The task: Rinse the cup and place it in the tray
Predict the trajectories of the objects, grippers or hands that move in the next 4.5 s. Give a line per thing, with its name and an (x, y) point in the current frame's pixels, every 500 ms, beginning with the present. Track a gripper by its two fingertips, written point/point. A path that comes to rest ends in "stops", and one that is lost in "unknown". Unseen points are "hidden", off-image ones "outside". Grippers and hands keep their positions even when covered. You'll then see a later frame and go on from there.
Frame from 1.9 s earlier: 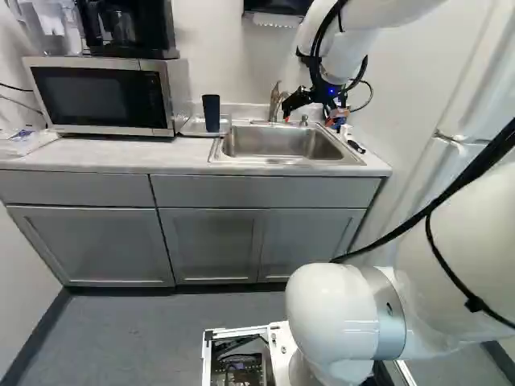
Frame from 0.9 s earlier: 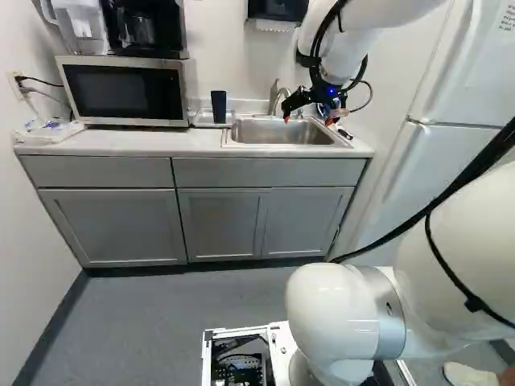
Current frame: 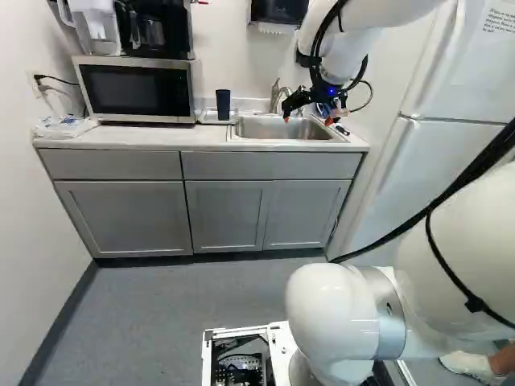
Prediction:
black gripper with orange fingertips: (286, 122)/(326, 125) (286, 124)/(325, 127) (284, 128)/(323, 131) (281, 135)/(319, 137) (277, 143)/(314, 146) (274, 153)/(309, 155) (270, 162)/(305, 164) (267, 169)/(302, 171) (264, 173)/(300, 175) (263, 175)/(299, 177)

